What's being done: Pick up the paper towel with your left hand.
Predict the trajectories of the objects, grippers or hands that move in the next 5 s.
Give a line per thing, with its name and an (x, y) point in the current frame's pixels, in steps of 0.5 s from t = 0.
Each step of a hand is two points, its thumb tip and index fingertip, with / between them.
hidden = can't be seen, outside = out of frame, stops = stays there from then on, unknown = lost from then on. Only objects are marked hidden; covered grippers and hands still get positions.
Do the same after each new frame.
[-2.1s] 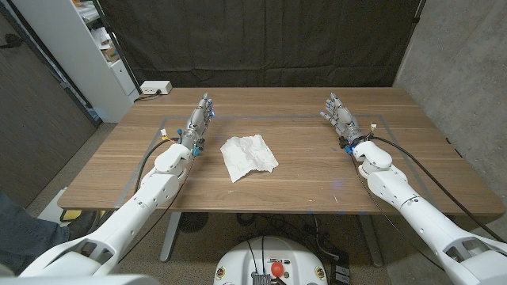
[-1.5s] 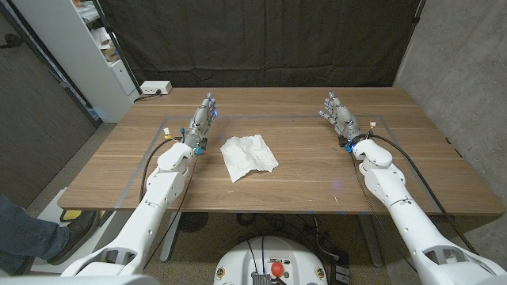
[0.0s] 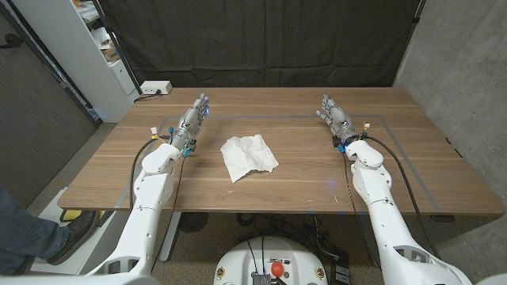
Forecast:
left robot hand: (206, 99)/(203, 94) (205, 98)/(200, 93) (203, 96)/(198, 92) (203, 96)/(200, 92) (204, 96)/(204, 92) (204, 97)/(208, 92) (206, 99)/(209, 92) (208, 100)/(212, 93) (213, 104)/(215, 93) (215, 108)/(215, 93) (223, 114)/(219, 94)
right robot hand: (317, 112)/(326, 95) (317, 111)/(326, 94) (318, 109)/(326, 92) (318, 108)/(327, 91) (318, 108)/(327, 90) (318, 107)/(327, 90) (318, 106)/(328, 89) (319, 105)/(329, 88) (321, 105)/(330, 88) stops

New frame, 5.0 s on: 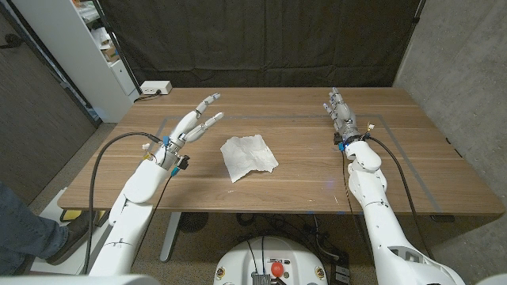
left robot hand: (223, 114)/(219, 94) (229, 120)/(224, 98) (236, 126)/(231, 103) (238, 132)/(235, 107) (237, 139)/(236, 112) (236, 146)/(238, 117) (232, 149)/(237, 122) (231, 154)/(239, 125) (229, 160)/(240, 130) (231, 165)/(242, 136) (232, 170)/(244, 142)
right robot hand: (324, 105)/(334, 88) (324, 105)/(335, 89) (326, 105)/(337, 89) (327, 105)/(338, 89) (328, 105)/(339, 89) (329, 105)/(341, 89) (330, 105)/(342, 89) (331, 105)/(345, 88) (333, 103)/(347, 86) stops

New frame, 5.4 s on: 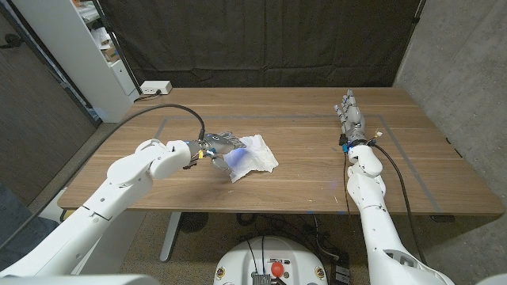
left robot hand: (234, 174)/(246, 146) (234, 174)/(247, 148) (237, 175)/(248, 150) (240, 175)/(251, 153) (244, 172)/(252, 155) (244, 169)/(252, 157) (244, 166)/(251, 157) (244, 164)/(249, 156) (242, 163)/(247, 155) (240, 160)/(245, 153) (240, 155)/(244, 148)

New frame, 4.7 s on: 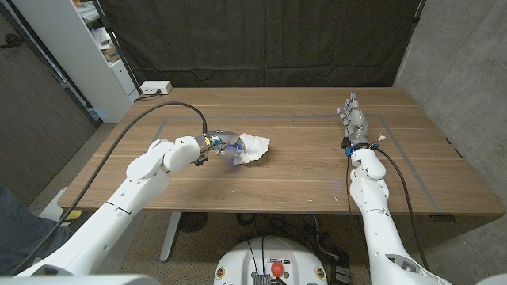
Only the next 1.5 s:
white paper towel: (248, 148) (247, 146) (247, 142) (248, 135)
left robot hand: (240, 158)/(245, 151) (239, 153)/(244, 146) (239, 147)/(243, 140) (239, 140)/(243, 133)

